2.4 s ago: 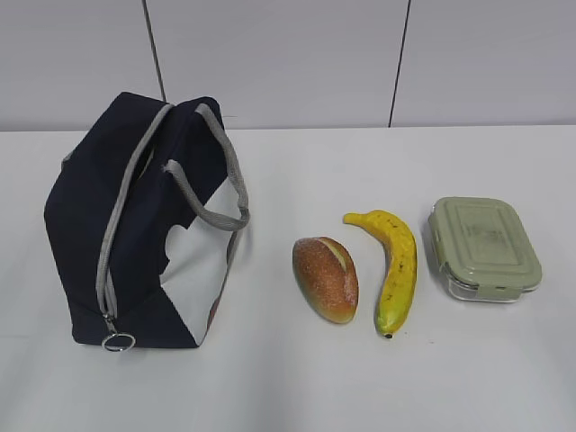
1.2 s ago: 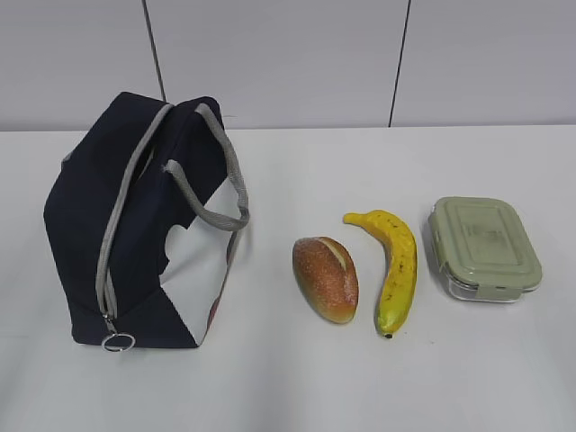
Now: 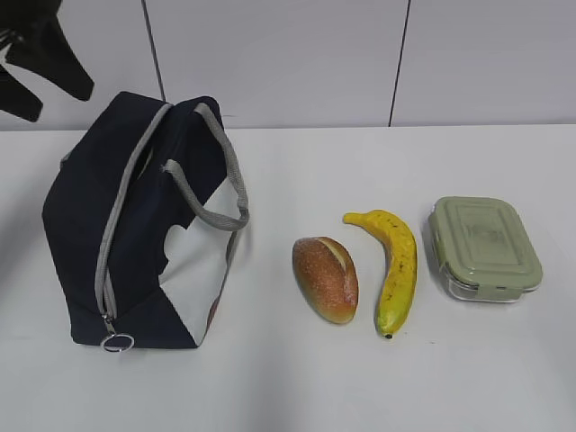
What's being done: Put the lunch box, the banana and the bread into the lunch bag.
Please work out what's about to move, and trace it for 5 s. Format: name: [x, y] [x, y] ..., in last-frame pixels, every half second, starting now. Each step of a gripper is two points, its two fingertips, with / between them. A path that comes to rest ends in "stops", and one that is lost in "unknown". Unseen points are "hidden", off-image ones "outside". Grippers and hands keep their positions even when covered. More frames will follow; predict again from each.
robot's left gripper: [46, 111]/[86, 94] [90, 129]/[116, 117] [112, 134]/[116, 132] [122, 128]/[122, 128] [122, 128]/[122, 128] [126, 126]/[126, 126] stops
robot's right gripper: outside outside outside outside outside outside outside outside [548, 232]/outside [510, 192]/[553, 193] [501, 223]/[543, 221]

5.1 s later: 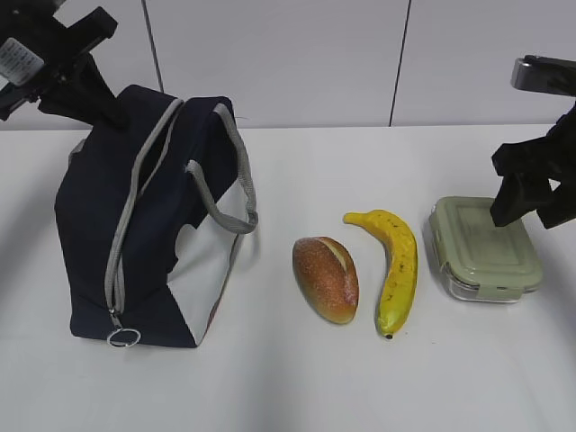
navy and white lunch bag: [154, 218] [154, 218] [154, 218] [154, 218] [154, 218] [154, 218] [157, 217] [159, 215] [163, 214] [171, 208] [175, 204]
lunch box with green lid: [485, 249] [485, 249] [485, 249] [485, 249] [485, 249] [481, 247] [478, 247] [480, 239] [492, 211] [442, 165] [326, 79]
robot's left gripper: [127, 125]/[127, 125] [127, 125]/[127, 125] [127, 125]/[128, 125] [128, 125]/[128, 125] [128, 125]/[128, 125] [128, 125]/[128, 125] [128, 125]/[128, 125] [132, 121]/[132, 121] [136, 118]/[136, 118] [145, 108]/[145, 108] [149, 104]/[149, 104]
robot's right gripper: [499, 222]/[540, 220] [515, 215]/[549, 220] [508, 231]/[540, 237] [517, 221]/[546, 232] [501, 233]/[523, 249] [491, 231]/[505, 245] [492, 230]/[504, 243] [493, 227]/[506, 241] [506, 199]/[522, 213] [457, 146]/[473, 162] [339, 46]/[358, 68]

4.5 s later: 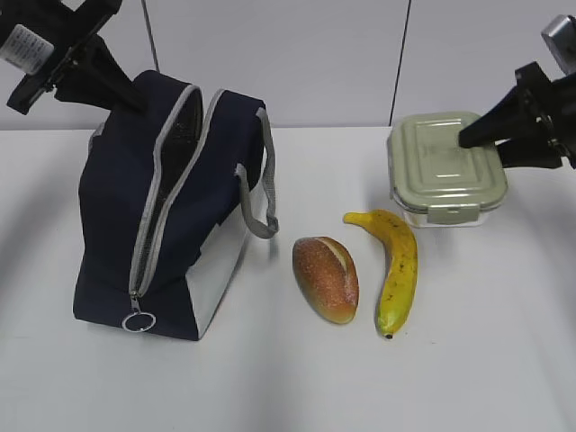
lunch box with green lid: [446, 168] [330, 83] [229, 113] [219, 138] [204, 165] [187, 191] [183, 207] [179, 223] stops
robot's left gripper: [145, 109]/[145, 109] [149, 104]/[149, 104] [150, 104]/[150, 104] [151, 102]/[151, 102] [153, 100]/[153, 100] [153, 99]/[153, 99] [150, 103]/[150, 103] [145, 108]/[145, 108] stops
robot's right gripper: [461, 148]/[477, 164] [343, 51]/[362, 73] [248, 74]/[270, 95] [243, 105]/[267, 118] [194, 149]/[223, 155] [173, 167]/[201, 173] [167, 171]/[199, 178] [194, 146]/[226, 148] [267, 107]/[299, 100] [342, 142]/[377, 130] [400, 236]/[440, 231]

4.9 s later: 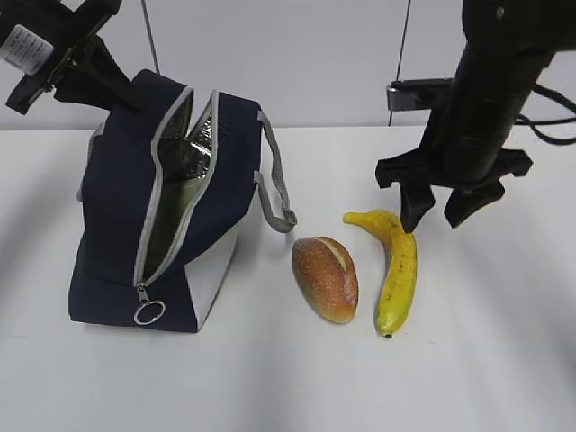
yellow banana: [392, 268] [392, 268] [392, 268] [416, 189] [279, 110] [226, 148] [213, 174] [184, 206] [176, 213] stops
robot's right gripper: [405, 225]/[443, 219] [381, 246]/[431, 247] [385, 260]/[413, 260] [410, 180]/[437, 175] [271, 79]/[299, 85] [234, 158]/[259, 163] [201, 159]/[232, 163] [205, 121]/[251, 122] [257, 87]/[304, 78] [323, 172]/[369, 154] [317, 251]/[368, 229]

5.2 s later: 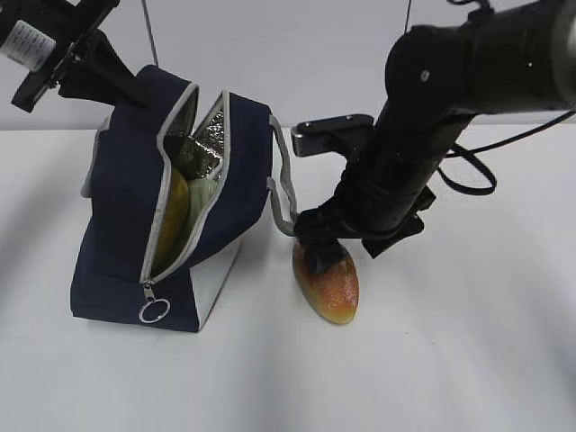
navy and white lunch bag: [177, 201] [177, 201] [177, 201] [177, 201] [178, 201] [180, 201] [177, 201] [181, 197] [191, 186] [212, 173] [242, 158]
brown bread roll: [326, 279] [328, 280] [350, 270] [334, 161] [222, 112] [199, 178] [197, 199] [199, 195] [205, 185] [223, 171] [249, 156]
robot's left gripper: [149, 104]/[149, 104] [149, 104]/[149, 104] [149, 104]/[149, 104] [149, 103]/[149, 103] [150, 103]/[150, 103] [150, 102]/[150, 102] [150, 102]/[150, 102] [150, 102]/[150, 102] [151, 102]/[151, 102] [170, 62]/[170, 62] [195, 70]/[195, 70]
robot's right gripper: [312, 272]/[362, 249] [304, 290]/[349, 271] [329, 275]/[359, 262] [321, 130]/[357, 122] [199, 107]/[234, 116] [176, 121]/[228, 129] [250, 127]/[285, 131] [258, 138]/[291, 142] [254, 148]/[256, 148] [272, 79]/[273, 79] [291, 86]/[292, 86]

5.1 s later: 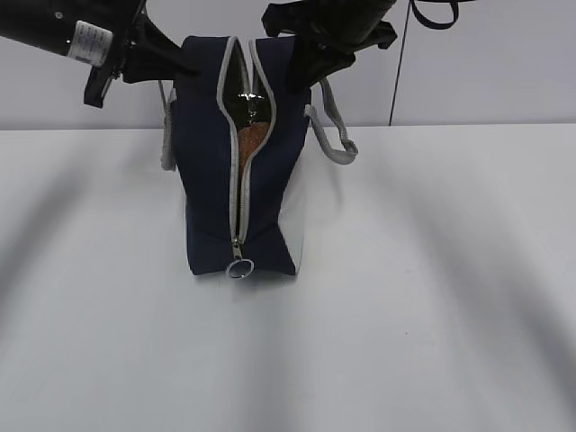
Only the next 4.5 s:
navy and white lunch bag: [247, 156] [251, 162] [256, 169] [259, 175] stops
brown bread roll: [253, 153] [256, 159] [259, 165] [261, 169] [261, 169] [261, 169] [261, 169] hidden [261, 169] [261, 169]
robot's left gripper: [202, 71]/[202, 71] [209, 99]/[210, 97] [186, 95]/[206, 71] [82, 17]/outside [51, 52]/[85, 34] [51, 60]/[84, 43] stops
robot's right gripper: [292, 85]/[292, 85] [293, 105]/[295, 105] [287, 93]/[322, 89] [268, 20]/[307, 9] [277, 68]/[314, 53] [290, 111]/[323, 93] [266, 149]/[294, 128] [208, 214]/[231, 187] [236, 237]/[256, 212] [244, 293]/[260, 268]

